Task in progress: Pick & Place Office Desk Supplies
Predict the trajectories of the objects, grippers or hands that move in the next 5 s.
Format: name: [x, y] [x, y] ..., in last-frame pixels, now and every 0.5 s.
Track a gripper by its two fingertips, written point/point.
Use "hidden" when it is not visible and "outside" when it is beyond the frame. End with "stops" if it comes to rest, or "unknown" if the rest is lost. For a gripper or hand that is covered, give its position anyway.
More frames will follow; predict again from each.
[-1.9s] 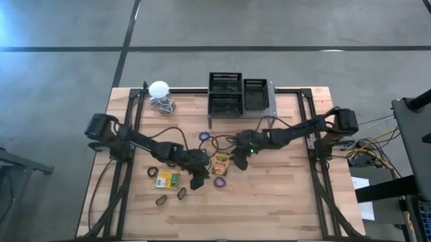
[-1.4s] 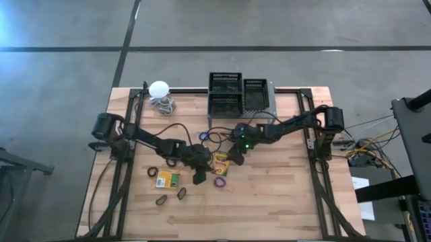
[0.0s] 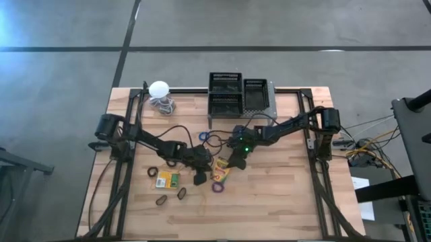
yellow crayon box: [220, 170] [220, 173] [219, 175] [219, 176] [219, 177] [219, 176] [219, 175] [220, 173] [228, 157] [246, 117] [256, 92]
robot's left gripper: [212, 169]/[212, 169] [212, 166]/[212, 167] [210, 164]/[210, 165] [214, 158]/[217, 166] [217, 166]/[218, 173] [219, 169]/[219, 170] [218, 167]/[218, 168] [220, 166]/[220, 168] [219, 158]/[219, 166] [215, 154]/[216, 162] [218, 154]/[219, 162]
robot's right gripper: [227, 168]/[228, 163] [227, 166]/[227, 166] [224, 163]/[224, 163] [223, 164]/[223, 164] [222, 164]/[222, 164] [222, 165]/[222, 164] [223, 171]/[222, 163] [224, 173]/[223, 168] [224, 169]/[224, 168] [249, 129]/[249, 128] [261, 82]/[261, 82]

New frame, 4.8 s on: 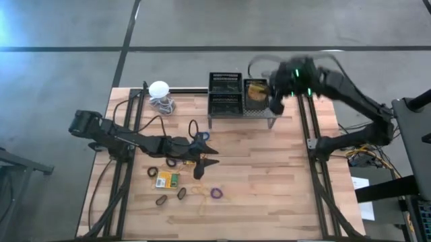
purple hair tie: [177, 158] [177, 158] [177, 158] [177, 158] [177, 158] [177, 158] hidden hidden hidden hidden [194, 154]
robot's left gripper: [219, 154]/[219, 162] [219, 154]/[219, 162] [218, 154]/[219, 162] [218, 154]/[219, 162] [218, 154]/[219, 162] [218, 154]/[219, 162] [218, 155]/[218, 163] [181, 154]/[184, 161] [173, 149]/[178, 153] [181, 149]/[182, 149] [190, 150]/[191, 151]
robot's right gripper: [260, 92]/[260, 91] [258, 85]/[258, 84] [257, 93]/[257, 92] [256, 94]/[256, 93] [255, 94]/[256, 90] [262, 84]/[263, 80] [252, 129]/[252, 124] [239, 168]/[238, 164] [230, 163]/[230, 160] stops

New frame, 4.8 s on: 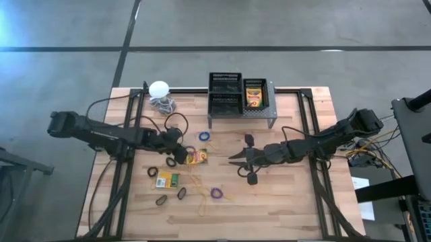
purple hair tie: [190, 150] [201, 160] [201, 165] stops
robot's left gripper: [185, 148]/[186, 149] [199, 157]/[199, 157] [197, 156]/[200, 160] [198, 153]/[201, 157] [200, 156]/[202, 160] [201, 156]/[201, 157] [203, 156]/[203, 156] [207, 151]/[208, 158] [206, 155]/[206, 158] [209, 156]/[209, 156] [225, 122]/[225, 122]
robot's right gripper: [229, 162]/[229, 159] [229, 162]/[229, 159] [229, 161]/[229, 158] [229, 161]/[229, 158] [229, 161]/[229, 158] [229, 161]/[229, 158] [229, 161]/[229, 158] [229, 161]/[229, 158] [229, 160]/[229, 158] [229, 161]/[229, 158] [248, 158]/[247, 156]

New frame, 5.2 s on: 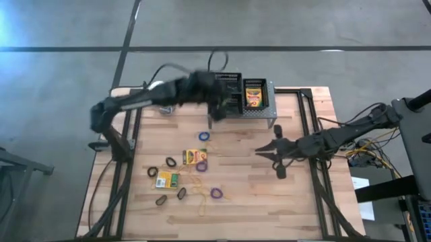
robot's left gripper: [231, 95]/[231, 95] [228, 80]/[228, 80] [225, 79]/[225, 79] [221, 74]/[224, 78] [214, 109]/[215, 114] [196, 150]/[197, 154] [186, 153]/[188, 156] [190, 159]/[191, 163] [198, 166]/[199, 171] [192, 166]/[194, 170] [192, 168]/[193, 172]
robot's right gripper: [256, 153]/[256, 152] [256, 150]/[256, 148] [253, 151]/[253, 150] [253, 151]/[253, 149] [253, 153]/[253, 151] [254, 148]/[254, 146] [229, 156]/[230, 151] [238, 163]/[239, 158] [229, 168]/[230, 163] [225, 174]/[225, 168] [230, 203]/[229, 194]

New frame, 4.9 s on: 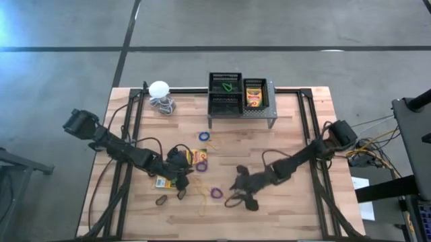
purple hair tie: [217, 193] [217, 193] [217, 193] [217, 193] [221, 193] [225, 191] [226, 191] [226, 191] [226, 191] hidden hidden
yellow rubber band: [225, 195] [225, 195] [225, 195] [225, 195] [229, 194] [228, 180] [221, 127] [221, 98] [226, 102] stops
robot's right gripper: [231, 199]/[230, 191] [226, 201]/[226, 195] [233, 192]/[233, 192] [229, 200]/[229, 195] [229, 199]/[229, 198] [232, 186]/[232, 186] [223, 113]/[223, 113] [227, 92]/[227, 92] [231, 96]/[231, 96] [228, 99]/[232, 94] [221, 161]/[222, 155]

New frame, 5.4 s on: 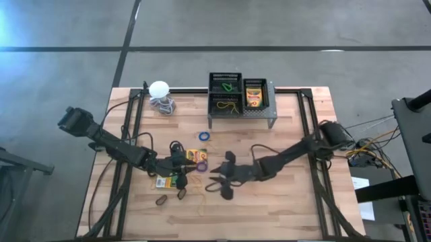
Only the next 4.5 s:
robot's right gripper: [209, 177]/[210, 172] [204, 173]/[206, 166] [207, 168]/[209, 162] [204, 163]/[205, 159] [203, 164]/[203, 158] [200, 167]/[200, 162] [207, 166]/[207, 166] [208, 170]/[209, 167] [206, 168]/[208, 164] [204, 168]/[207, 163]

